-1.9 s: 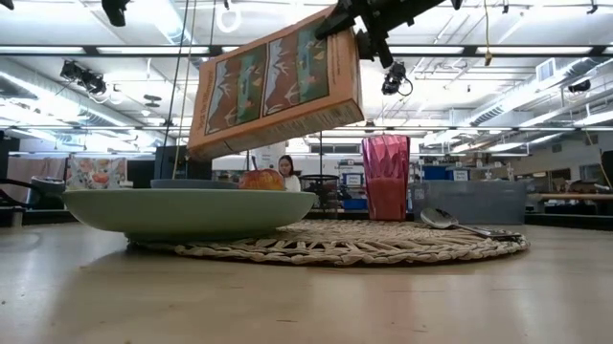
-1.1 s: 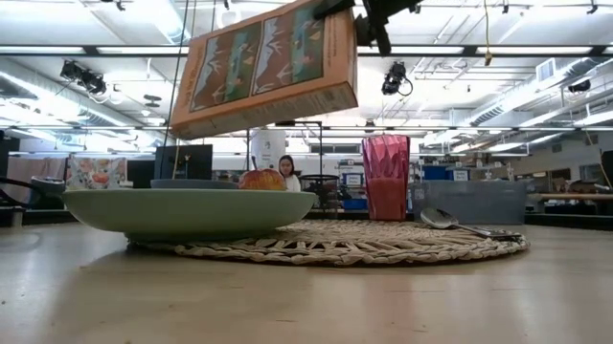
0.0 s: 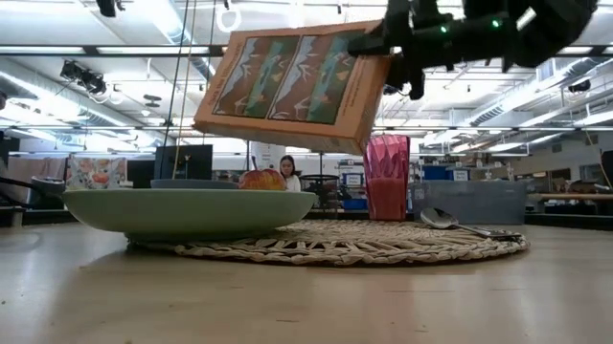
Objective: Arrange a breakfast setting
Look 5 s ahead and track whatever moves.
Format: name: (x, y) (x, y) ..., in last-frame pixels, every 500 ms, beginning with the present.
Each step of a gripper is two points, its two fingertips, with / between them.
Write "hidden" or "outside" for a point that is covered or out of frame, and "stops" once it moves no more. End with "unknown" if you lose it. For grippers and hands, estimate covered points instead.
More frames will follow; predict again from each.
orange cereal box: (293, 86) (321, 22) hidden hidden hidden hidden hidden hidden hidden hidden hidden
robot's right gripper: (344, 49)/(354, 69) outside/(384, 11) outside outside outside outside outside outside outside outside outside

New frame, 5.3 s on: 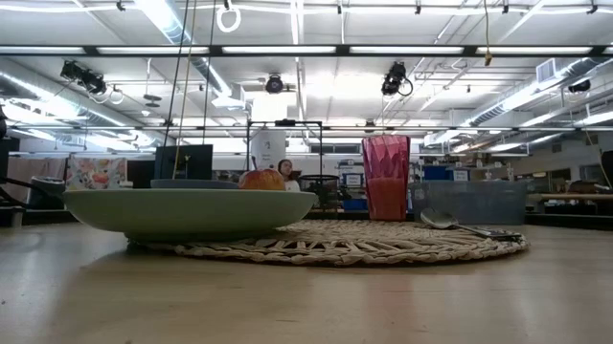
orange cereal box: hidden hidden hidden hidden (415, 0) (498, 0) hidden hidden hidden hidden hidden

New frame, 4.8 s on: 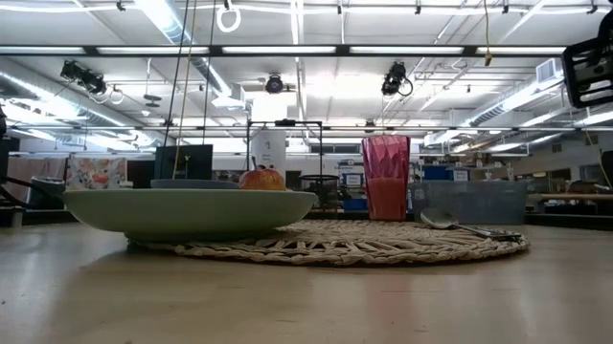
robot's left gripper: outside outside outside outside outside outside outside (182, 31)/(197, 10) (169, 117)/(186, 114) (185, 161)/(186, 164) (205, 170)/(204, 170)
robot's right gripper: outside outside outside outside outside outside outside outside outside outside/(317, 17) outside/(318, 18)

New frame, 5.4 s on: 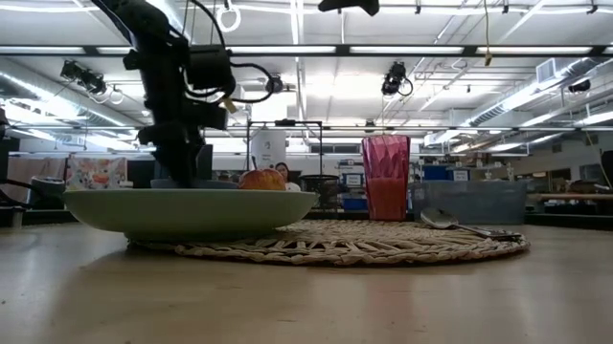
blue-grey bowl: (194, 201) (198, 201) (197, 196) (214, 144) (272, 133) (335, 168) (347, 193) (345, 192) stops
robot's left gripper: (198, 187)/(192, 189) (195, 191)/(191, 193) (193, 191)/(193, 192) (186, 140)/(185, 140) (249, 94)/(248, 93) (322, 155)/(321, 155) (328, 185)/(326, 186) (329, 141)/(326, 141) (304, 98)/(298, 90) outside outside
robot's right gripper: outside/(317, 11) outside/(316, 5) outside outside outside outside outside outside outside outside/(346, 8) outside/(331, 19)

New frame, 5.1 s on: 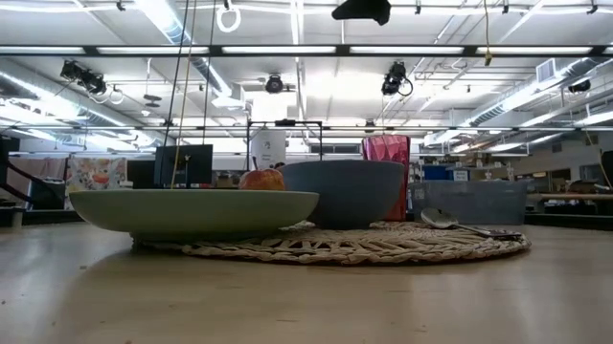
slice of bread: hidden hidden hidden hidden hidden (201, 138) (204, 174) (198, 183) hidden hidden hidden
robot's left gripper: outside outside outside outside outside (185, 95)/(187, 93) (188, 146)/(189, 143) (181, 161)/(182, 146) (174, 168)/(173, 148) (257, 14)/outside outside
robot's right gripper: outside/(330, 17) outside/(331, 15) outside/(338, 14) outside/(343, 11) outside/(349, 10) outside outside outside outside outside outside

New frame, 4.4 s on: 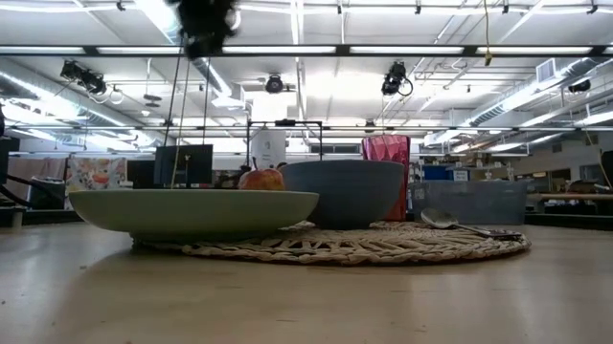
robot's left gripper: (218, 52)/(216, 26) outside (284, 5)/(284, 1) (223, 20)/(223, 16) (202, 46)/(200, 44) (173, 78)/(172, 76) (168, 87)/(167, 86) (168, 92)/(166, 91) (165, 78)/(163, 76) (164, 87)/(162, 86) (164, 86)/(162, 85)
robot's right gripper: outside outside outside outside (469, 22)/(467, 26) (477, 49)/(475, 53) (476, 78)/(474, 81) (476, 94)/(474, 96) stops

